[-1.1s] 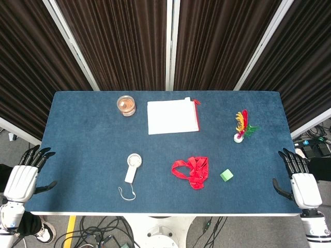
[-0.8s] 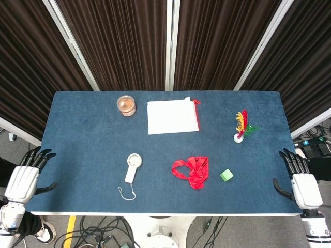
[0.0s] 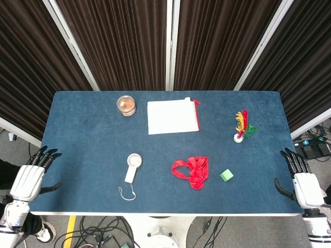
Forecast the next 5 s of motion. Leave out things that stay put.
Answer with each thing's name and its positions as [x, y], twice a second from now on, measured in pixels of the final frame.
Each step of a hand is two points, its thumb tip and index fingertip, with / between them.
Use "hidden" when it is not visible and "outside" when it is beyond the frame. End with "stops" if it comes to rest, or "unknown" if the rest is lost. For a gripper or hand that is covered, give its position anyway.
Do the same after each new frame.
left robot hand: [61, 183]/[62, 154] [73, 179]/[80, 158] [105, 194]/[117, 177] [118, 194]/[132, 178] [119, 189]/[134, 173] [119, 187]/[132, 170] [119, 185]/[132, 169] [120, 186]/[133, 169] [119, 185]/[131, 167] [115, 181]/[126, 163] [83, 171]/[87, 148]
right robot hand: [276, 179]/[281, 151] [281, 177]/[288, 150] [280, 176]/[287, 149] [283, 175]/[290, 148] [283, 177]/[290, 149] [284, 177]/[291, 150] [283, 177]/[290, 150] [283, 177]/[289, 151] stops

